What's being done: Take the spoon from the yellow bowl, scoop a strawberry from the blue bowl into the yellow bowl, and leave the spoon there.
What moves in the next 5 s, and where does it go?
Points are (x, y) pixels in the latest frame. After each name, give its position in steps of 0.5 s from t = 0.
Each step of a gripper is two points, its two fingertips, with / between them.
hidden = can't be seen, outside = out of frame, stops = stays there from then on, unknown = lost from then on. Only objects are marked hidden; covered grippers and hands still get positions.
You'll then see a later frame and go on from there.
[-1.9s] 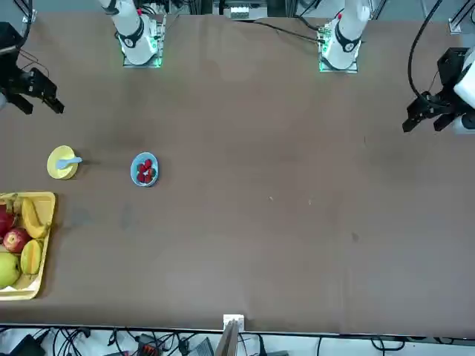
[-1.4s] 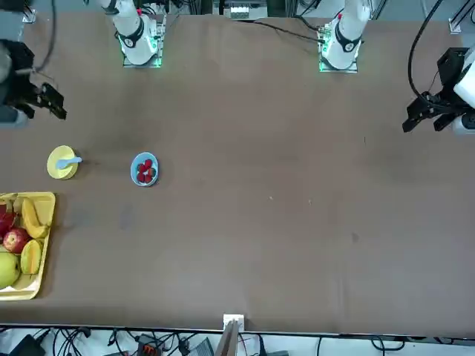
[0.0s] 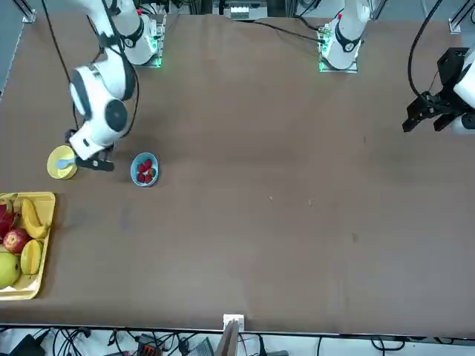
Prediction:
left gripper: (68, 136)/(76, 147) (71, 148)/(78, 157) (70, 154)/(78, 163) (66, 153)/(75, 163) stops

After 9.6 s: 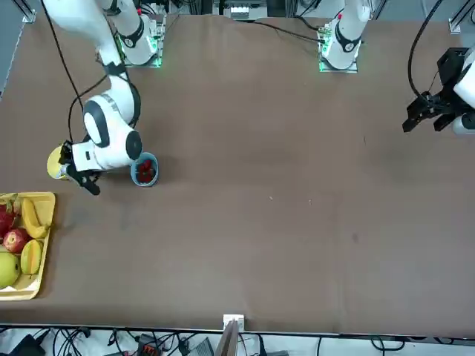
light blue spoon: (65, 170) (86, 165) hidden hidden hidden hidden hidden hidden (154, 167) stops
left gripper: (60, 161)/(65, 167) (79, 156)/(85, 162) (134, 151)/(140, 156) (148, 153)/(154, 156) (150, 156)/(156, 159) (152, 159)/(158, 162) (152, 161)/(158, 164) (152, 161)/(158, 163) (152, 159)/(158, 161) stops

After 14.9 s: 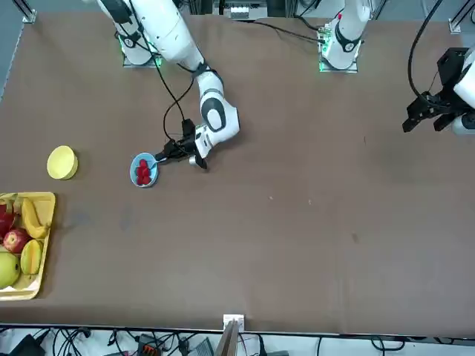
light blue spoon: (154, 163) (153, 162) (152, 162) (151, 162) (152, 161) (152, 160) (149, 159) (146, 159) (134, 161) (114, 162) (93, 163)
red strawberry: (143, 163) (143, 162) (142, 162) (142, 164) (142, 162) (142, 161) (140, 160) (137, 160) (125, 161) (106, 162) (85, 163)
left gripper: (155, 156)/(159, 161) (155, 155)/(159, 159) (154, 155)/(158, 159) (154, 156)/(158, 160) (155, 153)/(159, 158) (155, 152)/(158, 157) (153, 151)/(156, 156) (151, 152)/(154, 157) (138, 154)/(141, 159) (117, 156)/(120, 162) (93, 158)/(97, 164)

